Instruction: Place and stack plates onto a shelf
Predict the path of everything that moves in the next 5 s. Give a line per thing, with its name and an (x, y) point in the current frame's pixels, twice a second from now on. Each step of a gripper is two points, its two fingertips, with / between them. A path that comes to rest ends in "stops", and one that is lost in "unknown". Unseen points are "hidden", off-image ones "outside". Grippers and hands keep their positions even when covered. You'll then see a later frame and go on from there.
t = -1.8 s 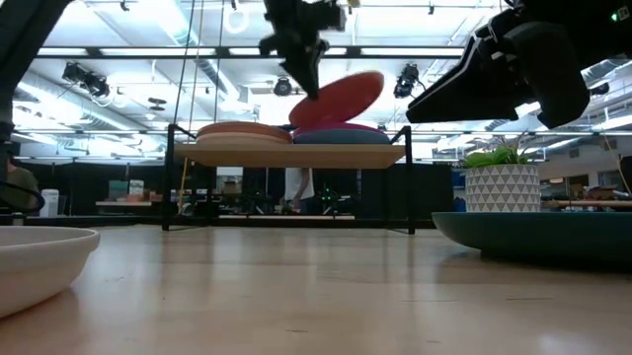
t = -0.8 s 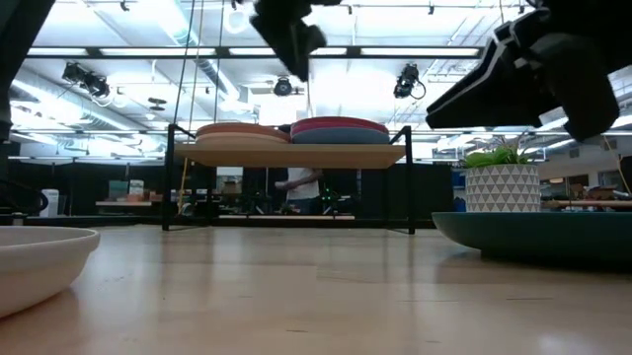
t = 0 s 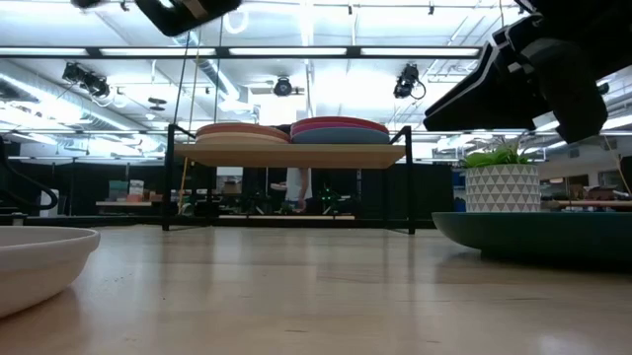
beige plate: (15, 264) (15, 264) (49, 270) (111, 255) (111, 255) (111, 255) (115, 253) (201, 118) (243, 85) (243, 108) (241, 123)
robot's left gripper: (92, 4)/outside outside (119, 252)/(79, 265) (162, 183)/(138, 191) (91, 177)/(28, 165) (54, 253)/outside (55, 277)/(25, 282) (171, 88)/(171, 88) (245, 66)/(245, 66) (250, 102)/(250, 102) (251, 102)/(252, 101)

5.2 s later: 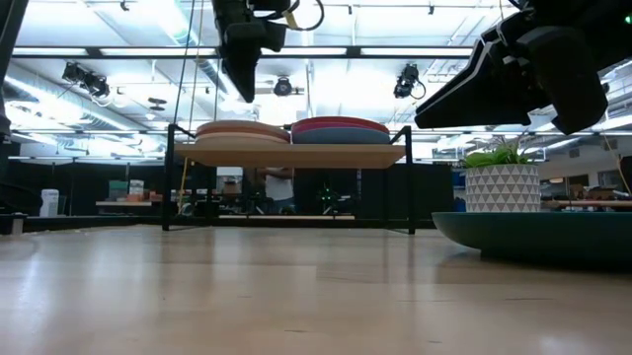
dark green plate: (558, 238) (558, 238) (558, 238) (558, 238) (558, 238) (554, 237) (485, 183) (374, 93) (332, 74) (337, 98) (337, 118)
robot's left gripper: (250, 102)/(251, 100) (257, 73)/(250, 65) (222, 154)/(204, 152) (216, 174)/(198, 175) (168, 188)/(143, 187) (129, 188)/(101, 186) (128, 189)/(101, 186) (128, 189)/(101, 186) (163, 153)/(137, 145) (162, 153)/(139, 143) (157, 152)/(133, 140)
robot's right gripper: (416, 124)/(417, 116) (418, 126)/(418, 118) (379, 114)/(380, 116) (467, 171)/(462, 167) (482, 202)/(472, 202) (494, 225)/(483, 224) (489, 212)/(488, 212) (386, 101)/(386, 101) (362, 77)/(362, 77) (367, 109)/(368, 110) (370, 126)/(374, 128)

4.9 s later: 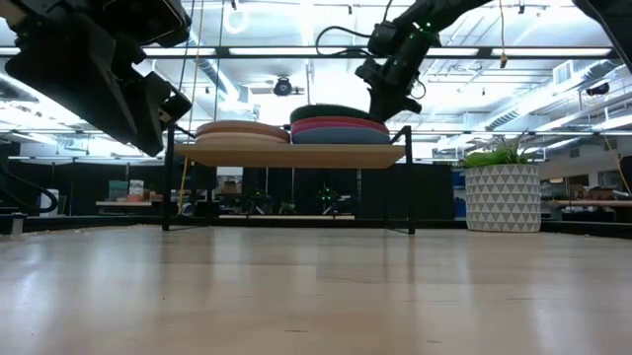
pale green plate: hidden hidden hidden hidden hidden hidden hidden (578, 120) (559, 108) (527, 88) (495, 68)
robot's left gripper: (157, 152)/(134, 140) (163, 149)/(140, 139) (172, 164)/(153, 160) (160, 175)/(140, 172) (175, 161)/(154, 157) (174, 162)/(152, 160) (180, 156)/(158, 152) (224, 152)/(199, 161) (316, 104)/(290, 133) (390, 88)/(372, 138) (391, 93)/(383, 112)
robot's right gripper: (367, 124)/(371, 126) (369, 99)/(373, 102) (401, 83)/(399, 87) outside outside outside outside outside (509, 191)/(509, 191) (502, 187)/(502, 188) (490, 178)/(490, 181)

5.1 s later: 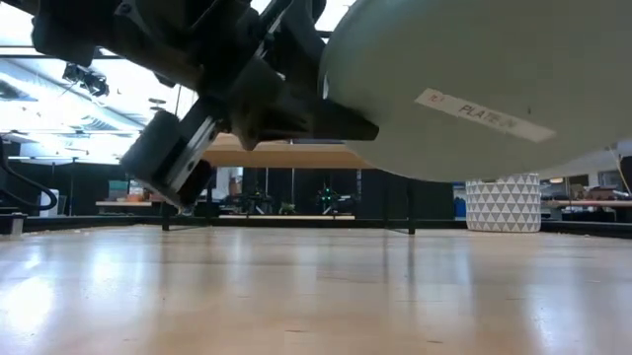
pale green plate: (489, 64) (404, 41) (319, 18) (253, 88) (245, 115) (244, 125) (250, 132) stops
robot's left gripper: (385, 107)/(379, 121) (359, 108)/(352, 121) (277, 26)/(274, 34) (226, 81)/(225, 85) (228, 118)/(225, 122) (233, 95)/(227, 103) (232, 108)/(232, 110) (241, 67)/(242, 67) (196, 28)/(189, 19) (167, 58)/(160, 51) (168, 76)/(162, 71)
robot's right gripper: (490, 172)/(490, 177) (466, 130)/(466, 141) (464, 65)/(465, 73) (455, 87)/(455, 95) (447, 80)/(447, 89) (447, 80)/(447, 89) (443, 77)/(443, 86) (435, 70)/(435, 77) (439, 49)/(437, 54) (453, 96)/(452, 98) (455, 117)/(454, 119)

